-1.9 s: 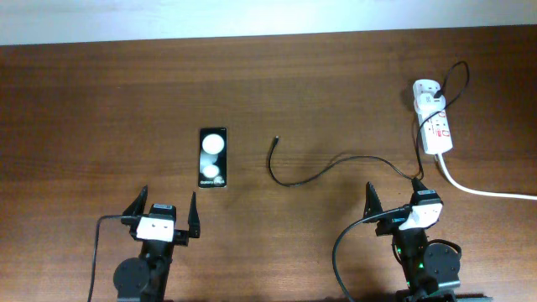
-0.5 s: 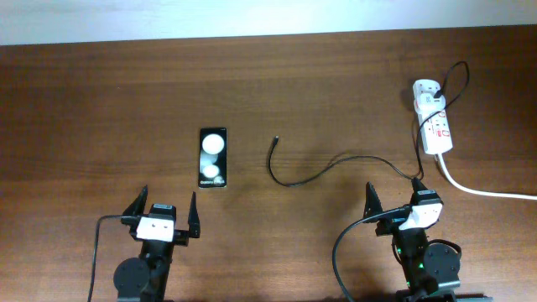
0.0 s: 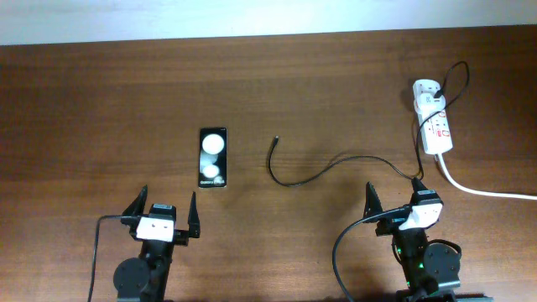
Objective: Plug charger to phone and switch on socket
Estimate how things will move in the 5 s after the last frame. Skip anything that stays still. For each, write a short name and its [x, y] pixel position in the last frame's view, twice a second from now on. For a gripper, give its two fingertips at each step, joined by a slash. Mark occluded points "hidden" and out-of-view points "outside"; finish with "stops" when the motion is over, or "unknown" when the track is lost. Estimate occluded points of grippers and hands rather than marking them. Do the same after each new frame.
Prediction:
robot's left gripper: [148, 188]/[193, 193] [145, 171]/[192, 179] [158, 140]/[201, 150] [184, 144]/[219, 147] [186, 154]/[223, 154] [190, 167]/[226, 165] [196, 166]/[232, 164] [196, 164]/[232, 162] [200, 166]/[227, 164] stops

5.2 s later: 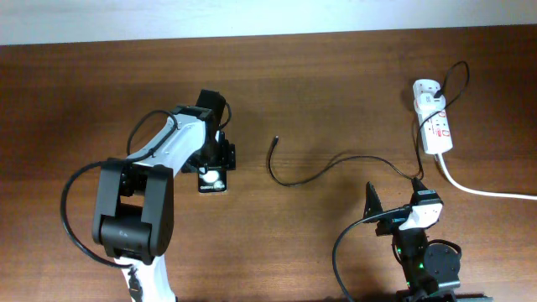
black smartphone: [212, 163] [212, 162] [212, 158] [216, 148] [232, 143] [244, 142] [251, 143] [255, 138] [258, 133] stops
robot's left gripper: [197, 171]/[228, 169] [199, 167]/[229, 165] [199, 162]/[226, 161] [204, 151]/[231, 149] [221, 149]/[247, 144] [233, 148]/[257, 141] [242, 150]/[265, 139] [247, 146]/[265, 130] [251, 143]/[265, 121] [249, 140]/[259, 115] [249, 143]/[259, 115]

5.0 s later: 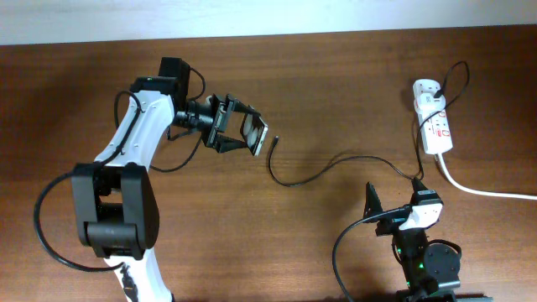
robot's left gripper: [249, 143]/[259, 115] [253, 142]/[260, 112] [254, 143]/[260, 112] [249, 142]/[254, 112] [247, 142]/[252, 112] [248, 141]/[253, 111] [248, 141]/[253, 111] [246, 143]/[251, 113] [242, 141]/[247, 112] stops
robot's right gripper: [370, 184]/[413, 179] [370, 184]/[413, 179] [370, 184]/[413, 179] [370, 184]/[413, 179] [370, 184]/[413, 179] [370, 184]/[413, 179] [370, 184]/[413, 179] [356, 191]/[395, 179] [350, 177]/[389, 161] [368, 145]/[397, 138] [380, 139]/[408, 142]

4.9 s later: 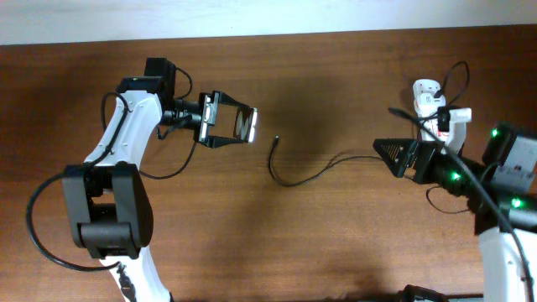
black smartphone: [246, 125] [247, 127] [242, 128] [250, 116] [262, 118] [264, 120] [264, 120] [264, 120] [265, 120] [281, 126] [326, 116]
robot's left gripper: [243, 139]/[248, 108] [244, 141]/[249, 111] [238, 141]/[245, 112] [242, 126]/[252, 98] [258, 131]/[270, 104] [261, 132]/[274, 105] [261, 132]/[274, 105] [261, 132]/[274, 105] [261, 132]/[274, 105] [264, 127]/[273, 108] [260, 107]/[281, 85]
robot's right gripper: [377, 142]/[403, 143] [383, 136]/[411, 139] [363, 131]/[391, 134] [308, 123]/[337, 127] [277, 124]/[306, 128] [274, 118]/[291, 122] [267, 119]/[279, 121] [270, 119]/[277, 120] [271, 118]/[275, 119] [275, 120]/[276, 121] [340, 108]/[341, 108]

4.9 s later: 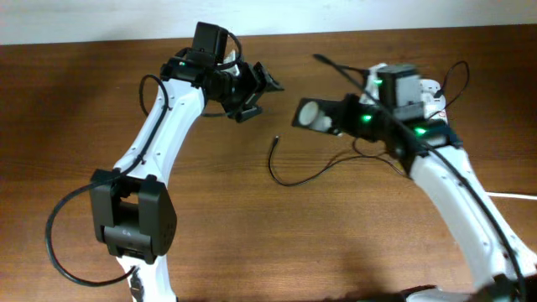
black smartphone: [323, 117] [336, 113] [346, 111] [354, 105] [331, 84] [323, 73] [317, 74] [313, 73] [312, 72] stops
robot's left gripper: [262, 109]/[281, 87] [264, 98]/[284, 78] [268, 97]/[286, 77] [269, 97]/[286, 78] [271, 93]/[287, 75] [277, 86]/[289, 63] [291, 71]/[301, 54] [298, 59]/[304, 50] [301, 56]/[306, 47] [309, 57]/[314, 50] [313, 54]/[313, 53]
robot's right gripper: [330, 111]/[330, 111] [349, 108]/[349, 108] [361, 93]/[361, 93] [368, 107]/[368, 107] [341, 91]/[341, 92] [332, 82]/[332, 82] [322, 86]/[322, 86] [323, 80]/[323, 81] [319, 81]/[319, 81] stops

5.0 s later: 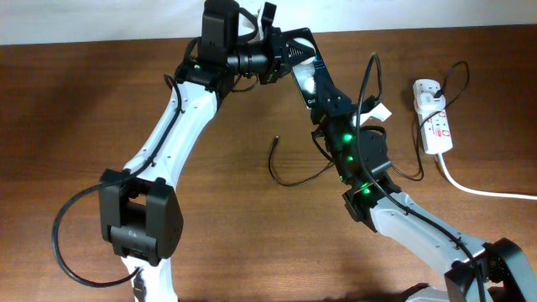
black smartphone: [310, 69] [310, 69] [270, 73] [228, 73] [200, 71] [195, 70] stops
black charger cable: [378, 151] [378, 151] [378, 151] [378, 151] [378, 151] [378, 151] [378, 151] [379, 151] [390, 154] stops
robot's left gripper: [313, 54]/[313, 53] [313, 54]/[313, 53] [273, 59]/[273, 58] [230, 60]/[230, 59] [194, 56]/[195, 55] stops
robot's right gripper: [318, 79]/[318, 79] [315, 78]/[312, 85] [308, 84]/[303, 114] [291, 161]/[320, 177] [280, 132]/[306, 135] [269, 143]/[278, 144] [267, 147]/[276, 148] [270, 147]/[270, 147] [302, 159]/[302, 159] stops

